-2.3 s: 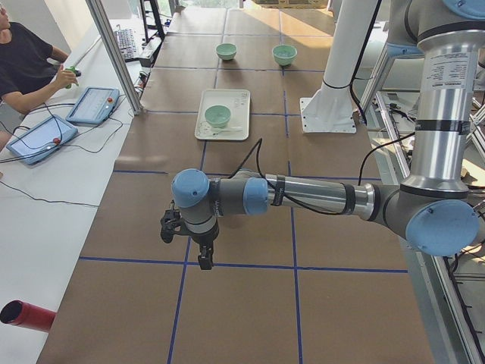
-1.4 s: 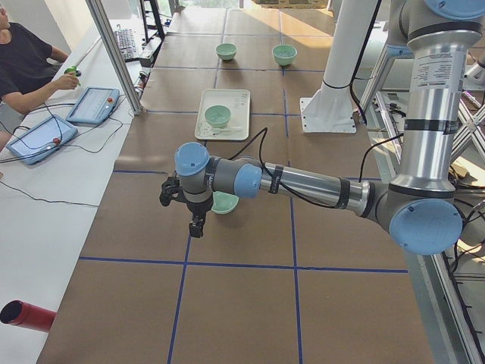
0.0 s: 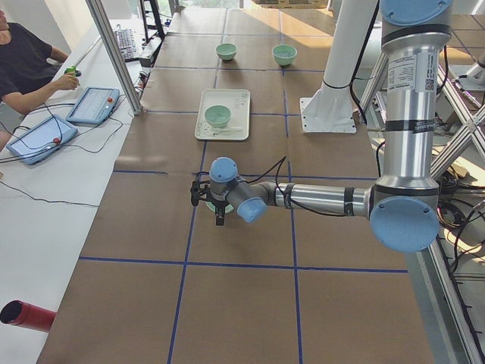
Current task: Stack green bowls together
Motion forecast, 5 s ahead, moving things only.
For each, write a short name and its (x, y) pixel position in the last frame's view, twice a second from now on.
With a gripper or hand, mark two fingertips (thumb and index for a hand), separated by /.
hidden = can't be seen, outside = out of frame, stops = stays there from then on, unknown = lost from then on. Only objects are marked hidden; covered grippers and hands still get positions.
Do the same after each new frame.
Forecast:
green bowl: (223, 202) (223, 202) (223, 202) (223, 202) (214, 186) (204, 166) (198, 145) (193, 127) (196, 119) (201, 113) (207, 112)
human hand on the left: (70, 74)/(80, 81) (71, 74)/(80, 82) (71, 74)/(80, 82) (71, 74)/(80, 82) (72, 74)/(80, 82) (72, 74)/(80, 82) (72, 74)/(80, 82) (73, 75)/(81, 82) (76, 78)/(82, 84) stops
robot's left gripper: (219, 222)/(220, 201) (221, 224)/(222, 204) (222, 223)/(223, 208) (222, 214)/(223, 213) (219, 203)/(219, 202) (207, 177)/(207, 176) (201, 155)/(201, 154) (204, 136)/(203, 135) (205, 127)/(205, 126) (211, 120)/(210, 119) (218, 117)/(218, 116)
robot's right gripper: outside (236, 1)/outside (236, 1)/outside (236, 1)/outside (236, 3)/outside (230, 19)/(231, 14) (228, 37)/(229, 31) (227, 45)/(228, 39) (228, 50)/(229, 44) (227, 49)/(227, 49) (222, 45)/(223, 45)

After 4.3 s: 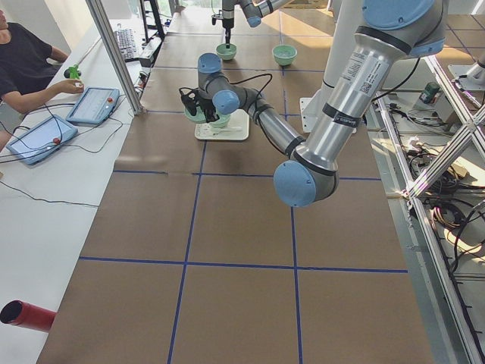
green bowl: (199, 114) (205, 112) (212, 111) (216, 113) stops
green bowl: (226, 52) (222, 47) (218, 42) (215, 39) (212, 42) (211, 54) (214, 74) (217, 94) (217, 99) (217, 106) (217, 108)
robot's left gripper: (208, 122)/(208, 122) (216, 117)/(215, 117) (221, 117)/(221, 116) (224, 119)/(221, 115) (222, 122)/(213, 108) (208, 131)/(203, 116) (196, 149)/(195, 133) (193, 164)/(194, 148) (189, 171)/(190, 154) (186, 175)/(188, 158) (186, 178)/(189, 160)
robot's right gripper: (228, 50)/(228, 47) (225, 48)/(225, 48) (220, 40)/(220, 40) (217, 38)/(217, 37) (212, 37)/(212, 37) (214, 53)/(214, 53) (221, 80)/(221, 80) (219, 91)/(219, 90) (218, 96)/(218, 96) (218, 98)/(218, 98) (213, 100)/(217, 96)

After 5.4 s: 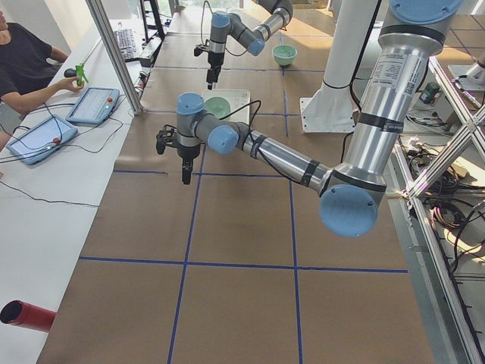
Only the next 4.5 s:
robot's left gripper: (186, 183)/(189, 165) (186, 205)/(192, 185) (192, 231)/(201, 208) (198, 242)/(206, 218) (199, 244)/(207, 219) (201, 248)/(208, 223) (205, 251)/(211, 225) stops
robot's right gripper: (210, 91)/(215, 84) (217, 58)/(218, 50) (224, 29)/(222, 22) (235, 11)/(233, 7) (242, 6)/(242, 1) (243, 3)/outside stops

